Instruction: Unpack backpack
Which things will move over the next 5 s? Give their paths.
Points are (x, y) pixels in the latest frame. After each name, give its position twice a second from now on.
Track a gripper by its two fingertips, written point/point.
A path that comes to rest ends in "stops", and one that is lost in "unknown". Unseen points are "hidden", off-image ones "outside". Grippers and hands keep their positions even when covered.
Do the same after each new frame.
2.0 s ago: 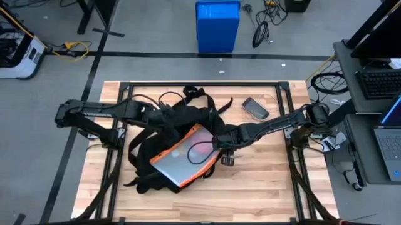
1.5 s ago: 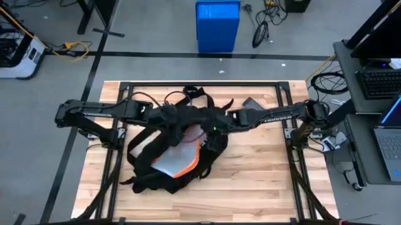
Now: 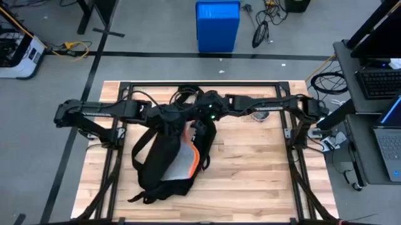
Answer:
translucent pouch with orange trim: (178, 151) (182, 152) (186, 154) (185, 154) (175, 153) stops
left gripper: (175, 135)/(173, 136) (175, 135)/(173, 136) (175, 135)/(173, 136) (173, 134)/(171, 136) (174, 135)/(172, 136) (172, 136)/(170, 137) (170, 134)/(167, 138) (170, 132)/(167, 143) (177, 150)/(175, 159) (180, 162)/(176, 172) (176, 168)/(167, 177)
right gripper: (190, 125)/(191, 128) (198, 127)/(199, 130) (206, 129)/(207, 132) (200, 129)/(203, 136) (186, 130)/(187, 133) (182, 129)/(183, 132) (182, 128)/(183, 131) (183, 127)/(184, 130) (184, 125)/(185, 128) stops

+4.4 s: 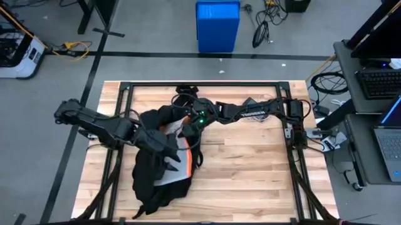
black backpack: (167, 154) (167, 154) (167, 154) (167, 154) (167, 154) (167, 154) (167, 153) (165, 151) (163, 148) stops
translucent pouch with orange trim: (172, 153) (172, 153) (175, 153) (179, 155) (179, 156) (179, 156) (178, 153) (174, 147) (170, 142) stops
left gripper: (180, 161)/(178, 171) (177, 167)/(168, 177) (175, 173)/(164, 180) (174, 181)/(161, 186) (171, 191)/(159, 192) (169, 191)/(161, 192) (167, 188)/(163, 189) (164, 181)/(162, 182) (158, 173)/(156, 174) (155, 171)/(152, 172) (154, 171)/(152, 172)
right gripper: (184, 124)/(185, 128) (185, 124)/(186, 127) (190, 123)/(191, 126) (203, 124)/(206, 129) (211, 124)/(216, 134) (213, 127)/(217, 138) (214, 131)/(219, 142) (210, 138)/(215, 150) (196, 146)/(199, 157) (183, 144)/(185, 153) (181, 143)/(183, 149)

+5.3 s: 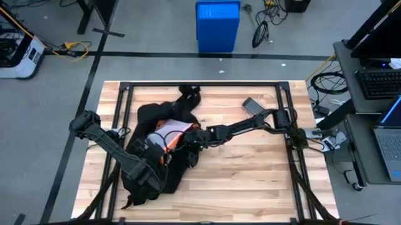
black backpack: (163, 149) (168, 153) (168, 152) (167, 151) (167, 150) (166, 150) (168, 152) stops
translucent pouch with orange trim: (170, 144) (174, 146) (172, 147) (171, 146) (171, 146) (171, 146) (173, 149) stops
right gripper: (180, 143)/(181, 146) (187, 147)/(188, 151) (181, 146)/(182, 151) (179, 148)/(181, 152) (177, 149)/(179, 153) (180, 149)/(181, 153) (185, 154)/(186, 158) (185, 160)/(187, 165) (179, 161)/(181, 167) (174, 163)/(176, 169) (171, 165)/(174, 170)

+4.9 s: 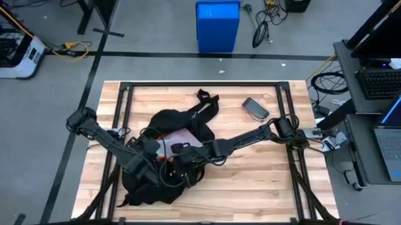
black backpack: (169, 154) (168, 153) (167, 146) (167, 146) (175, 152) (183, 157) (183, 157) (183, 158) (182, 160) (182, 162) (185, 165)
translucent pouch with orange trim: (174, 152) (174, 151) (174, 144) (174, 145) (181, 148) (189, 154) (190, 156) (190, 157) (190, 160) stops
left gripper: (155, 171)/(152, 172) (155, 170)/(152, 171) (155, 169)/(153, 171) (155, 169)/(153, 171) (162, 171)/(159, 172) (176, 172)/(172, 174) (171, 172)/(162, 175) (170, 164)/(158, 166) (188, 158)/(179, 163) (192, 161)/(187, 165) (186, 160)/(183, 162)
right gripper: (171, 164)/(174, 171) (171, 165)/(174, 170) (171, 159)/(173, 163) (175, 158)/(177, 162) (183, 157)/(184, 159) (187, 157)/(188, 160) (189, 162)/(191, 165) (193, 168)/(194, 170) (193, 170)/(194, 172) (199, 169)/(201, 172) (209, 167)/(210, 170)

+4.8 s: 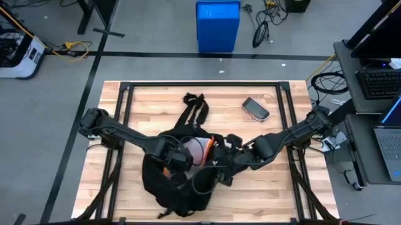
black backpack: (184, 165) (187, 164) (190, 164) (192, 166) (194, 167) stops
translucent pouch with orange trim: (189, 163) (192, 163) (196, 164) (197, 167) (199, 169) stops
left gripper: (186, 164)/(183, 166) (187, 154)/(184, 157) (188, 147)/(185, 149) (192, 146)/(189, 148) (195, 145)/(192, 147) (198, 144)/(195, 146) (198, 145)/(195, 146) (196, 145)/(194, 147) (201, 146)/(199, 148) (209, 146)/(206, 148) (211, 146)/(208, 148)
right gripper: (208, 167)/(209, 170) (210, 167)/(211, 169) (212, 166)/(213, 169) (214, 165)/(216, 168) (217, 164)/(218, 167) (218, 165)/(219, 168) (211, 172)/(213, 174) (212, 175)/(214, 178) (214, 174)/(216, 177) (217, 165)/(219, 167) (219, 161)/(221, 164)

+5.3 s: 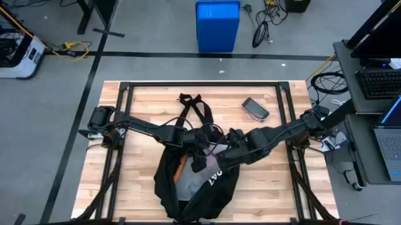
left gripper: (210, 146)/(207, 148) (210, 146)/(207, 148) (209, 146)/(207, 148) (208, 146)/(205, 148) (204, 146)/(202, 148) (205, 143)/(202, 146) (194, 135)/(192, 137) (189, 134)/(187, 136) (185, 132)/(182, 135) (185, 123)/(183, 126) (186, 117)/(184, 119)
right gripper: (219, 162)/(221, 166) (212, 166)/(215, 169) (213, 165)/(216, 167) (214, 162)/(216, 165) (215, 154)/(217, 157) (217, 146)/(219, 148) (217, 144)/(219, 147) (224, 127)/(227, 132) (232, 110)/(235, 118) (241, 89)/(247, 96) (247, 75)/(254, 81)

